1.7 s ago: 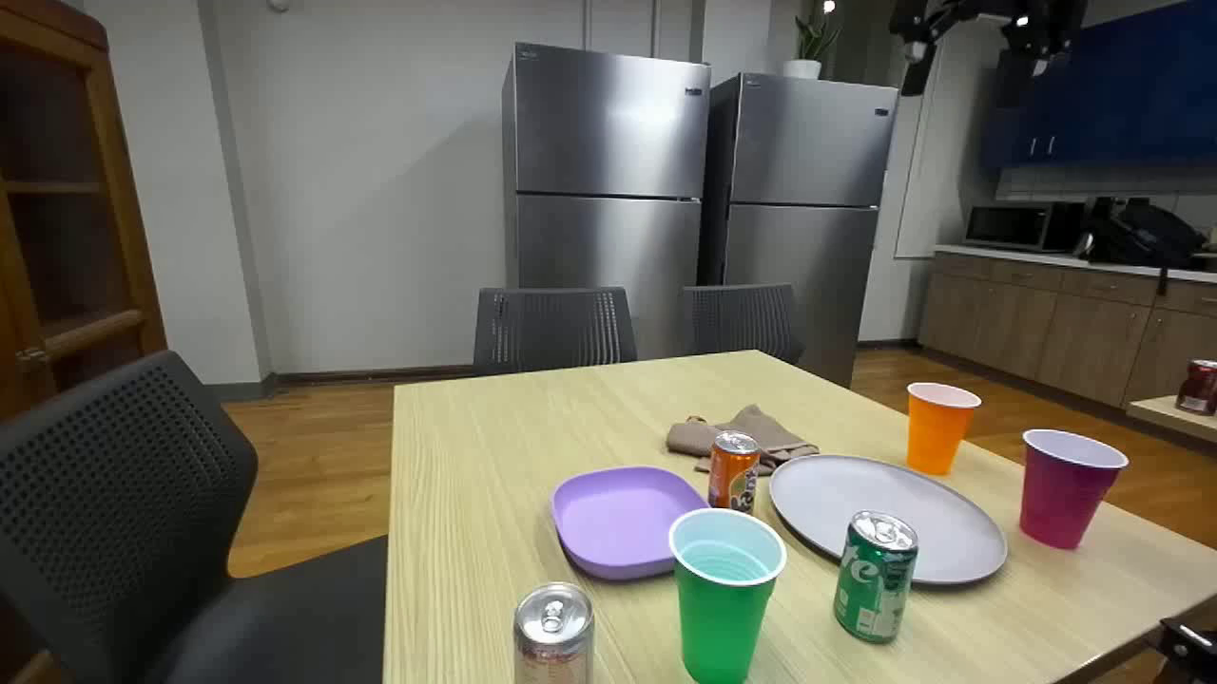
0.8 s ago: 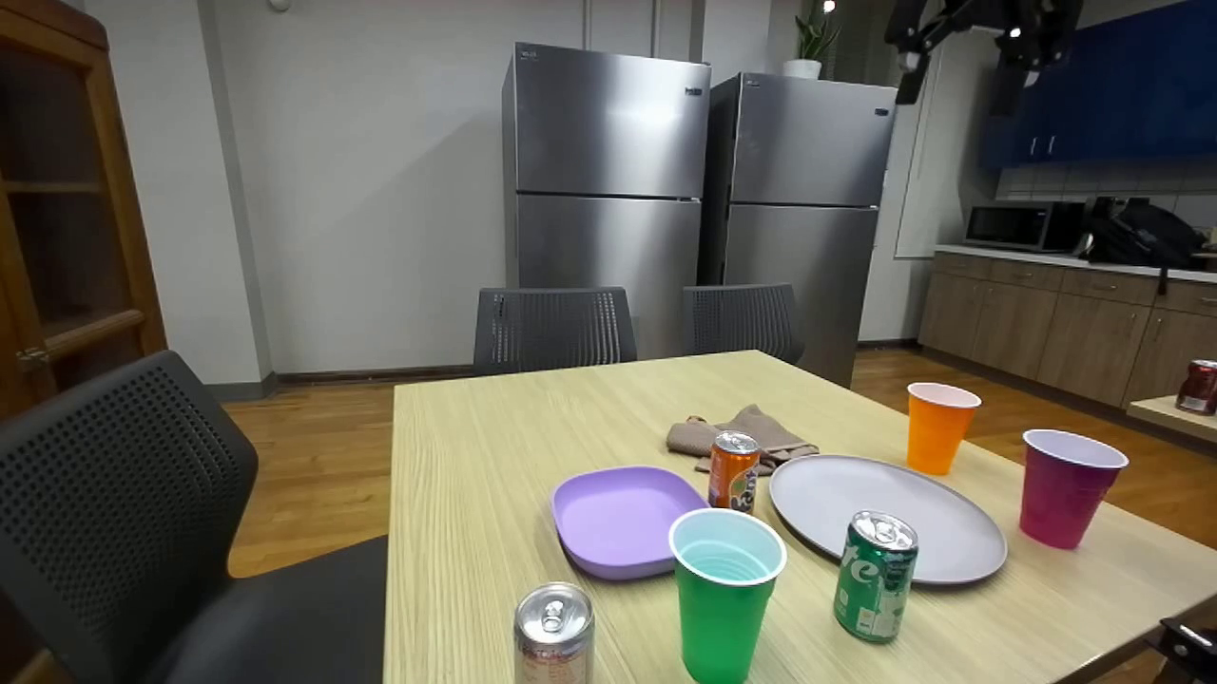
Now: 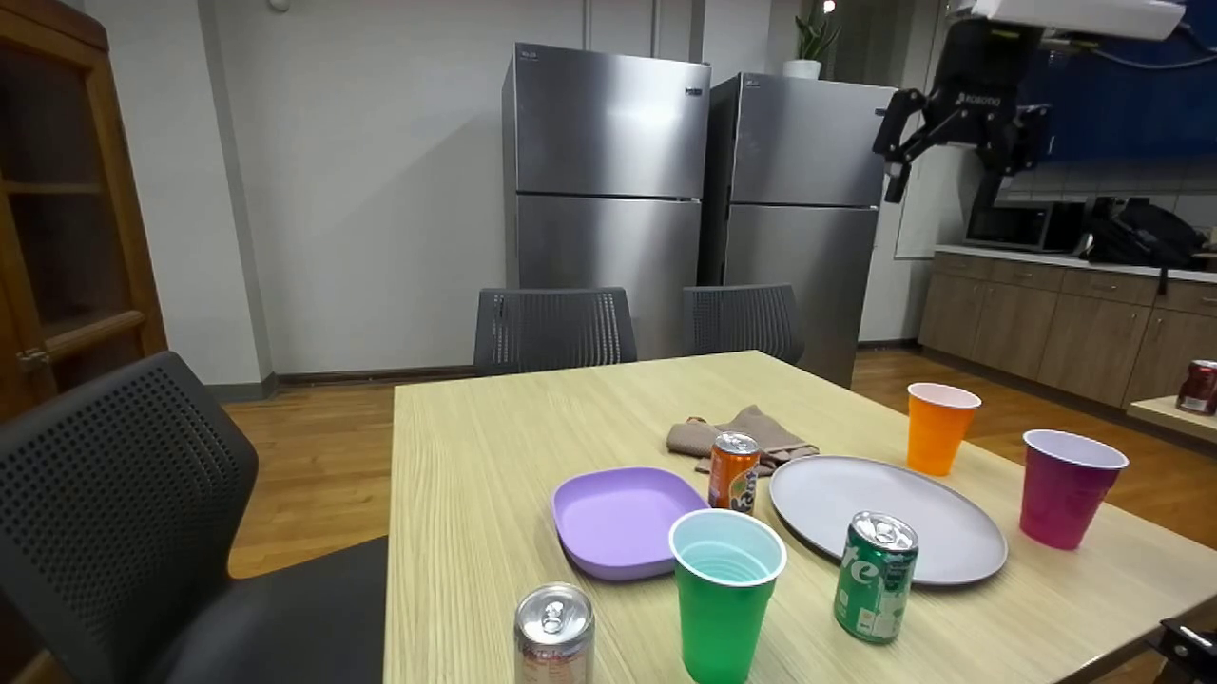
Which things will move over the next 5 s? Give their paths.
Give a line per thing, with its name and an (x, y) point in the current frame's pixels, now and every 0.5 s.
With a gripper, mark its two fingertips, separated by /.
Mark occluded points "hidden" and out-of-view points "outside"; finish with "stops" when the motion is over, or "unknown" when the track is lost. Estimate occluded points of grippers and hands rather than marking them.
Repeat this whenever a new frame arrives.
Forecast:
orange plastic cup: (937, 427) (937, 427) (937, 427) (937, 427) (937, 427) (937, 427) (937, 427) (937, 427) (937, 427) (943, 412) (947, 388)
gripper: (975, 211)/(897, 203) (980, 266)/(901, 261) (1002, 307)/(920, 307) (1009, 338)/(928, 339) (982, 359)/(908, 359) (949, 381)/(881, 377) (932, 391)/(868, 386) (922, 404)/(885, 401) (917, 396)/(914, 395) (921, 381)/(918, 381) (927, 352)/(923, 352)

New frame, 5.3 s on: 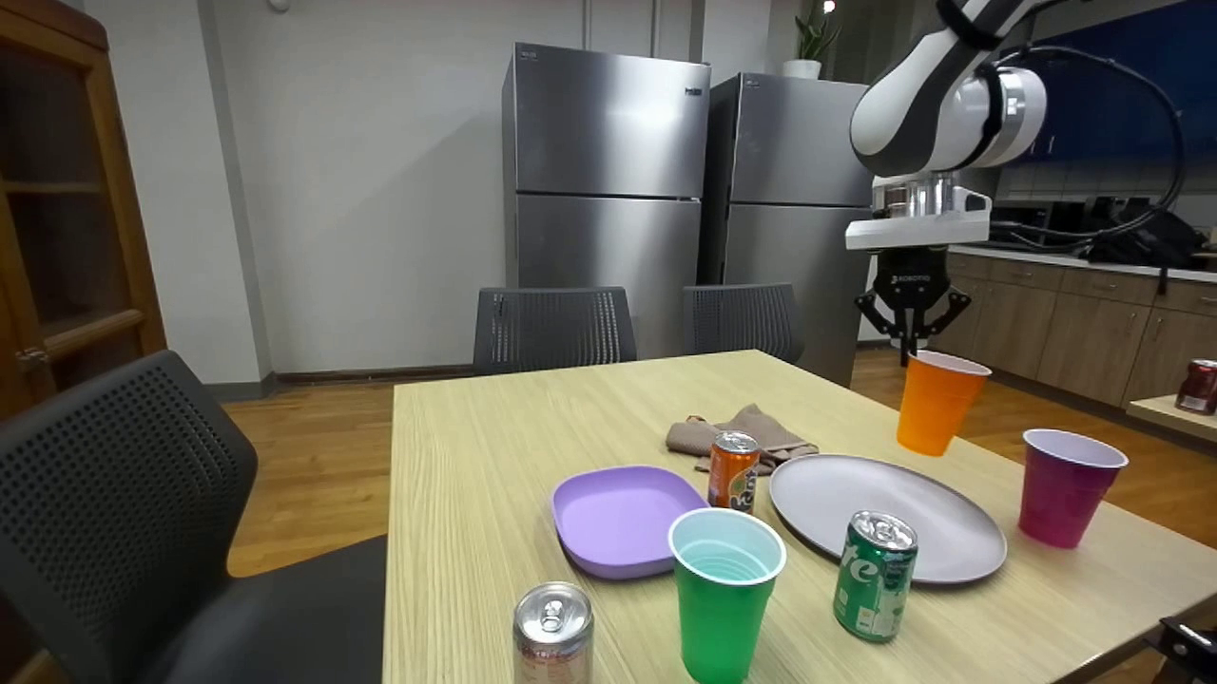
orange plastic cup: (937, 401) (930, 419) (925, 437) (921, 447) stops
gripper: (913, 366)/(909, 366) (907, 388)/(903, 388) (898, 405)/(895, 405) (892, 411)/(889, 411) (911, 404)/(874, 404) (946, 351)/(871, 353) (999, 333)/(915, 334) (1012, 324)/(925, 323) (1008, 340)/(926, 332) (1049, 380)/(964, 368) (1087, 423)/(999, 412)

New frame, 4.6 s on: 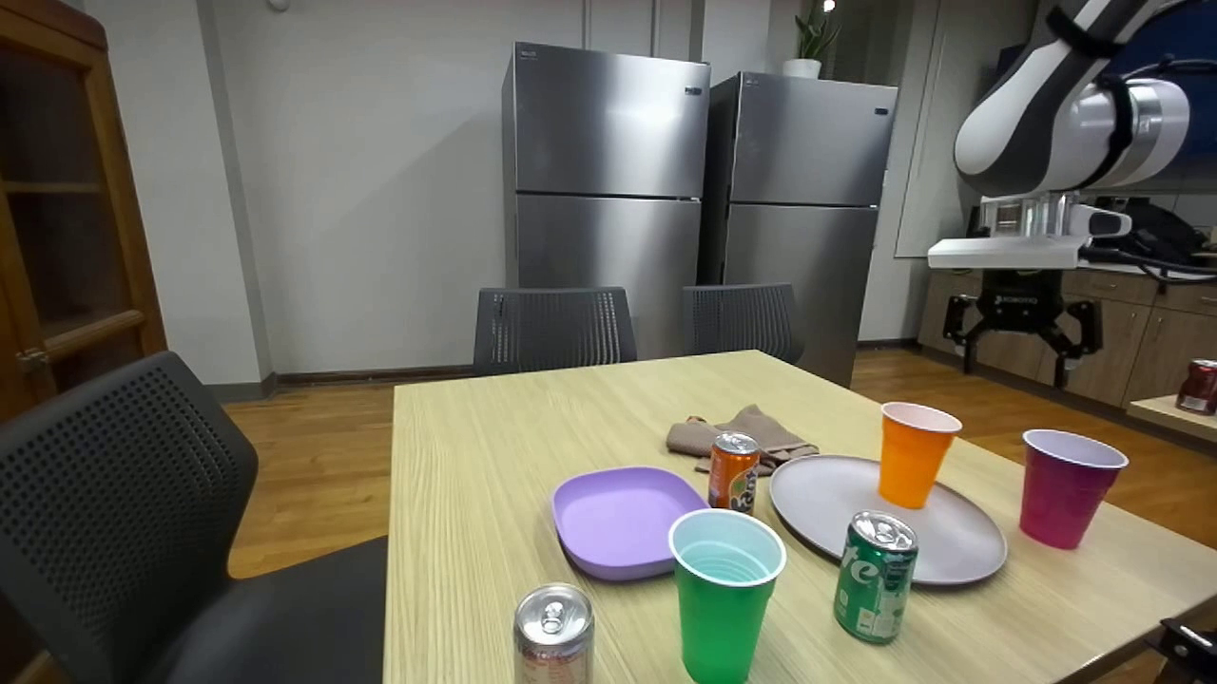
magenta plastic cup: (1065, 488) (1065, 488) (1065, 488) (1075, 491) (1088, 493) (1090, 489) (1091, 486) (1066, 483) (1005, 472) (943, 460) (888, 452)
gripper: (1058, 387)/(973, 375) (1090, 432)/(1002, 420) (1081, 452)/(999, 439) (1063, 460)/(1026, 454) (1059, 464)/(1055, 463) (1083, 463)/(1078, 463) (1071, 456)/(1066, 455) (1020, 452)/(1015, 452) (963, 445)/(958, 445) (904, 435)/(900, 435) (851, 431)/(847, 431)

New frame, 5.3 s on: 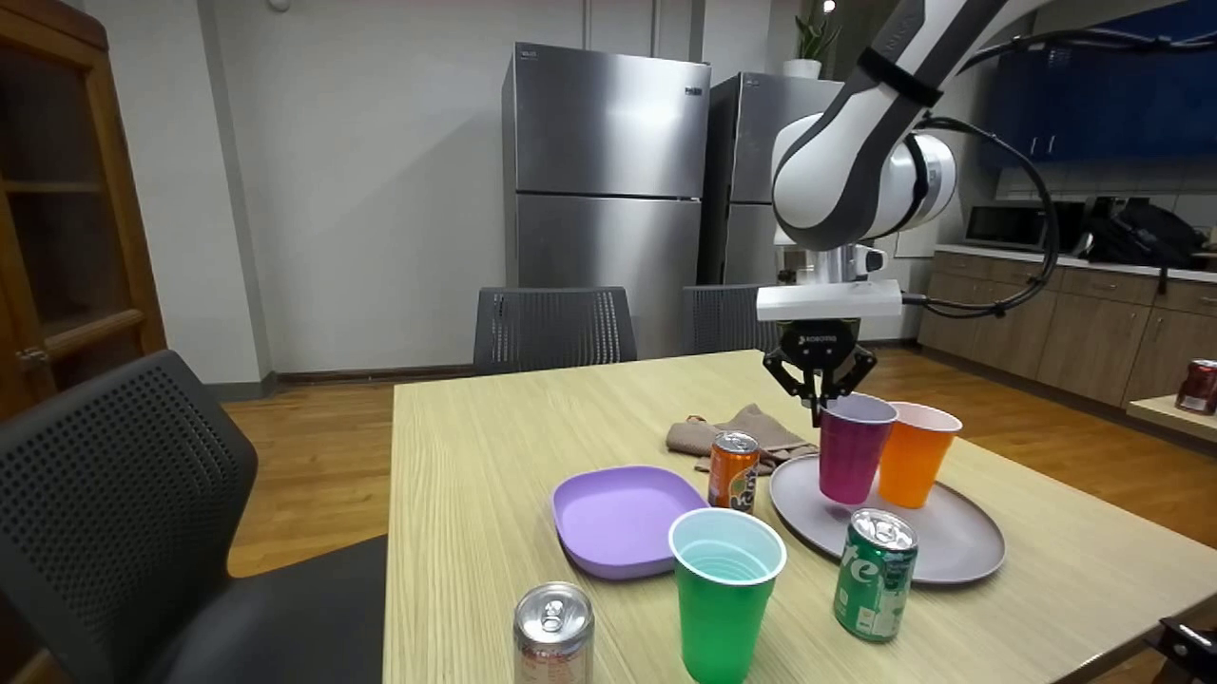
gripper: (822, 426)/(819, 426) (812, 424)/(809, 425) (815, 427)/(812, 427) (815, 442)/(812, 442) (809, 435)/(806, 435) (827, 440)/(789, 440) (848, 420)/(779, 421) (871, 399)/(798, 398) (884, 394)/(808, 393) (879, 386)/(805, 387) (852, 373)/(785, 376)

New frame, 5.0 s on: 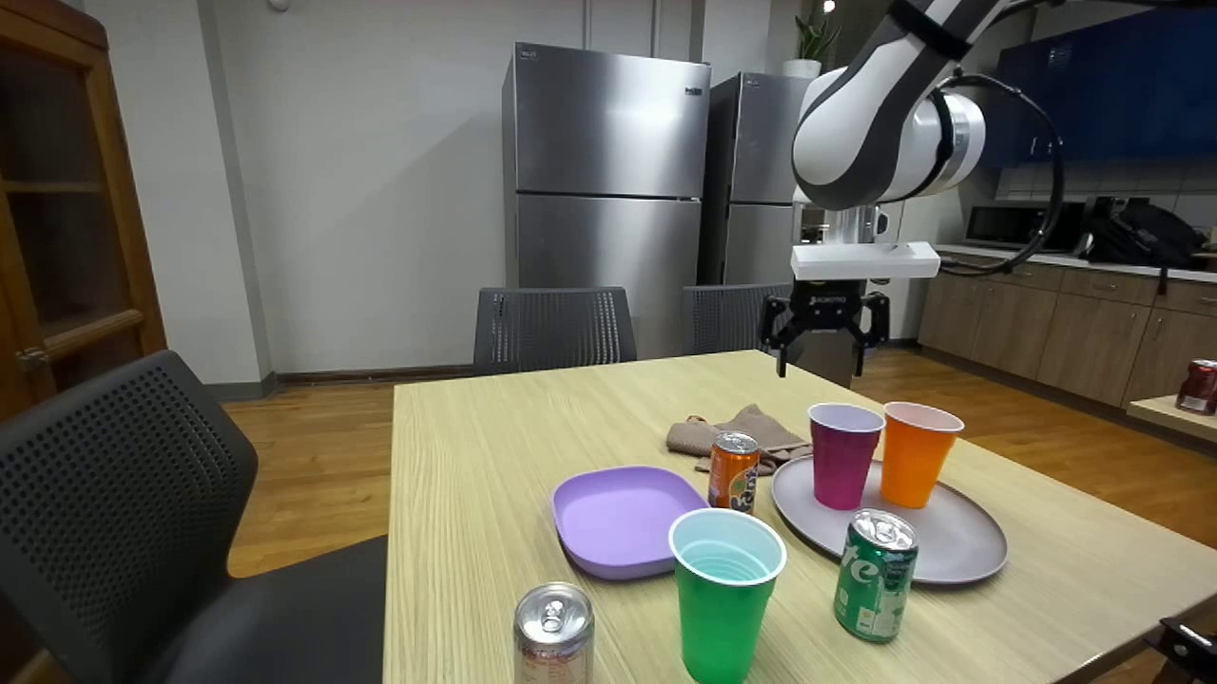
orange Fanta can: (732, 475) (732, 475) (732, 475) (732, 475) (731, 475) (729, 476) (725, 469) (717, 449) (674, 434) (624, 423) (602, 443)
gripper: (852, 373)/(785, 376) (806, 376)/(743, 380) (786, 398)/(724, 406) (777, 432)/(717, 442) (764, 447)/(704, 458) (751, 458)/(710, 466) (750, 457)/(711, 464) (742, 431)/(703, 437) (707, 412)/(666, 418) (647, 403)/(604, 409) (626, 425)/(582, 431)

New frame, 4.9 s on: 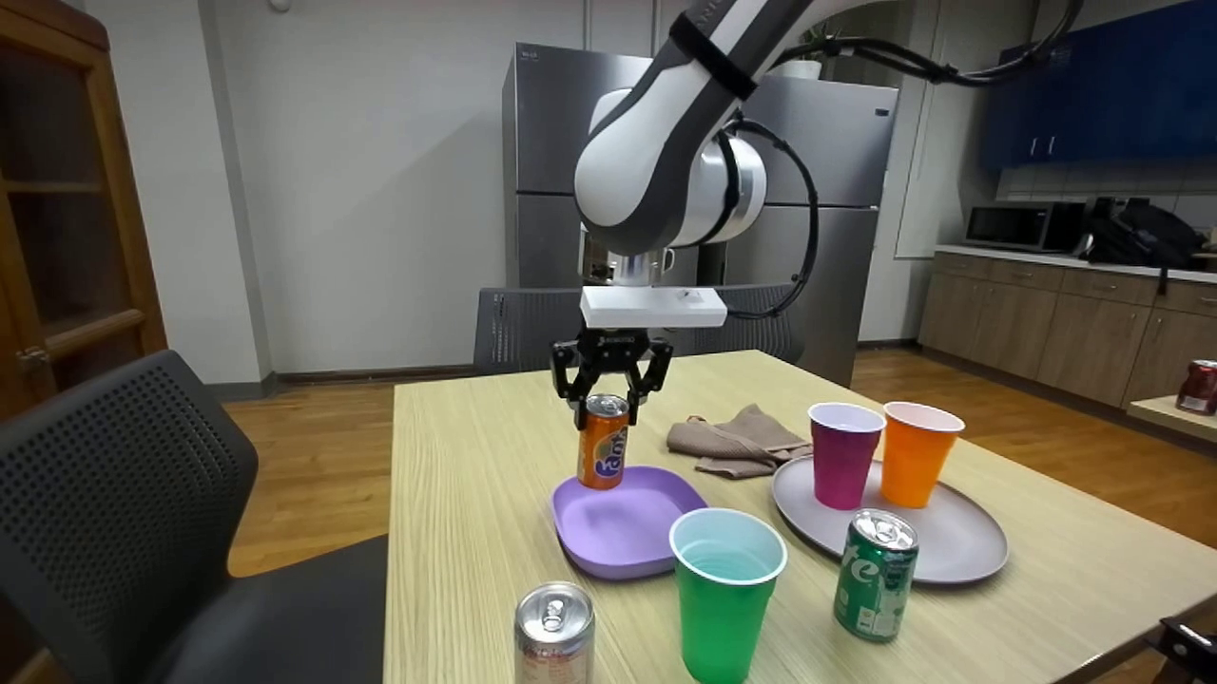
orange Fanta can: (603, 441) (597, 459) (599, 466) stops
gripper: (627, 422)/(582, 428) (621, 438)/(577, 445) (628, 430)/(566, 441) (631, 397)/(563, 406) (656, 388)/(586, 398) (706, 397)/(631, 411) (767, 426)/(691, 446) (795, 435)/(720, 456) (788, 436)/(716, 462) (787, 460)/(715, 489) (807, 492)/(734, 525)

